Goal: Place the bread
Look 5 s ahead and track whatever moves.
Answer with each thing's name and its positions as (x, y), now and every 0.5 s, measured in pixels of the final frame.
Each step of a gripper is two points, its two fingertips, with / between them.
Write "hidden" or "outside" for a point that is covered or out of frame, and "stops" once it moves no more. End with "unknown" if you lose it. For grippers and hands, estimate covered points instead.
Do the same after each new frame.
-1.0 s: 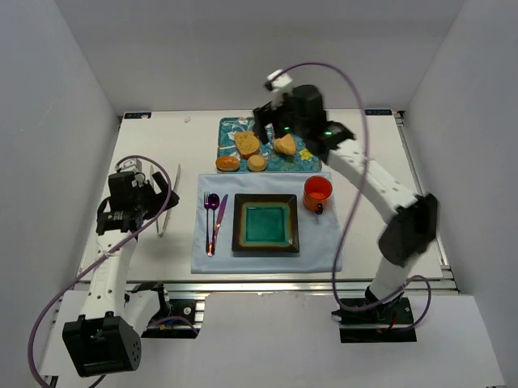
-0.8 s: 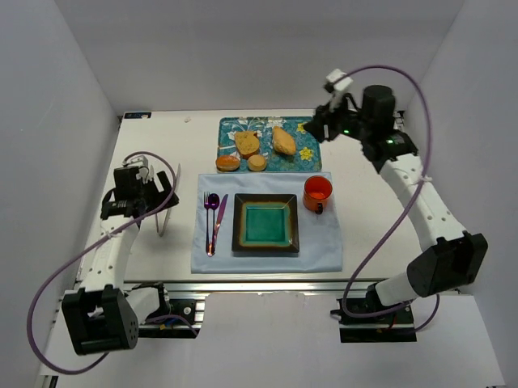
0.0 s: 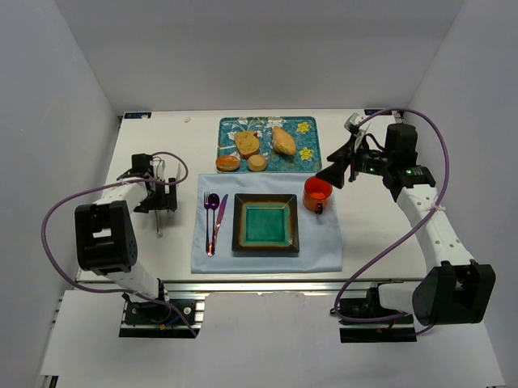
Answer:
small round bread: (257, 163) (257, 163) (257, 163) (257, 163) (257, 163) (257, 163) (257, 162) (261, 158) (263, 176) (264, 215) (265, 218)
metal tongs: (163, 199) (165, 194) (170, 170) (223, 155) (234, 162) (236, 165) (237, 171) (238, 168) (232, 190) (230, 222) (228, 215)
robot's left gripper: (149, 211)/(173, 209) (159, 206)/(169, 205) (167, 189)/(173, 187) (214, 161)/(225, 158) (227, 169)/(239, 167) (228, 174)/(240, 172) (231, 179)/(242, 177) (238, 174)/(242, 173) (234, 187)/(237, 187) (229, 229)/(234, 229) (224, 220)/(235, 221)
robot's right gripper: (316, 174)/(326, 159) (322, 171)/(333, 158) (327, 169)/(338, 156) (330, 169)/(341, 157) (331, 174)/(342, 162) stops

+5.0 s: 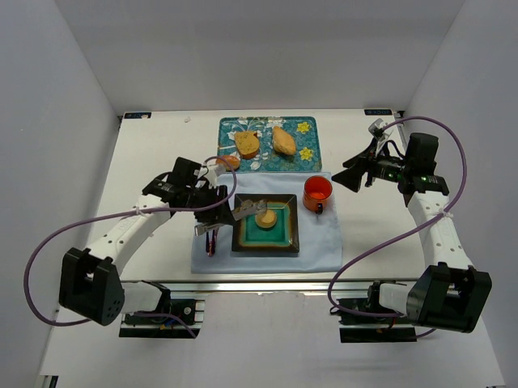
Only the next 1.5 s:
metal tongs: (231, 217) (179, 185) (165, 196) (163, 197)
robot's left gripper: (224, 223)/(235, 223) (177, 190)/(185, 188) (155, 204)/(168, 202) (145, 204)/(168, 198)

